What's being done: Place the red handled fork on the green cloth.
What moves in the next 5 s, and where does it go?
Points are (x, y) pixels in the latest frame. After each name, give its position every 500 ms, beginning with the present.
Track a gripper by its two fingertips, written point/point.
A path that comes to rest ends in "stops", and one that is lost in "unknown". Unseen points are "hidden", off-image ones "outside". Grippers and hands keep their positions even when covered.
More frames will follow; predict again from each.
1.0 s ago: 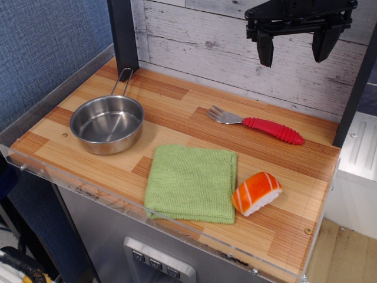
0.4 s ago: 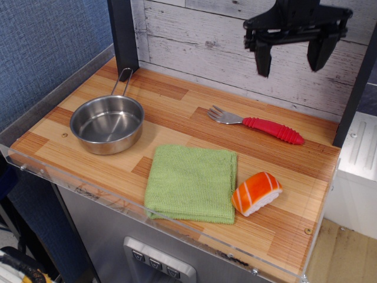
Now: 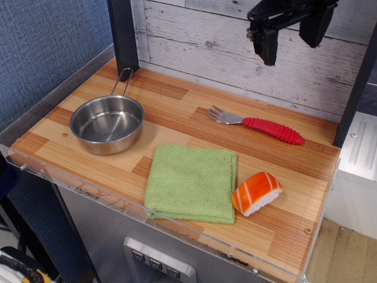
red-handled fork: (256, 124) (256, 124) (256, 124) (256, 124) (256, 124) (256, 125) (256, 125) (257, 124) (263, 111) (259, 73) (244, 61)
black robot gripper: (270, 65)/(313, 47) (277, 79)/(300, 49) (260, 103)/(282, 78) (248, 126)/(267, 103) (252, 141)/(270, 119) (252, 144)/(270, 122) (255, 140)/(270, 122) (258, 135)/(266, 125) (263, 121)/(271, 113) (258, 85)/(268, 75) (239, 74)/(257, 65)

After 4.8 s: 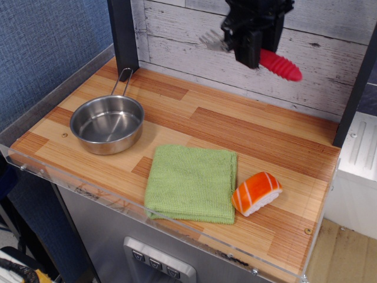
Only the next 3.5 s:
red-handled fork: (252, 55) (233, 71) (219, 91) (211, 118) (203, 145) stops
black robot gripper: (249, 67)/(265, 57) (225, 84)/(247, 76) (208, 104)/(233, 98) (200, 128)/(223, 125) (193, 153)/(214, 152) (193, 154)/(218, 153) (188, 155)/(229, 152) (188, 140)/(233, 131)

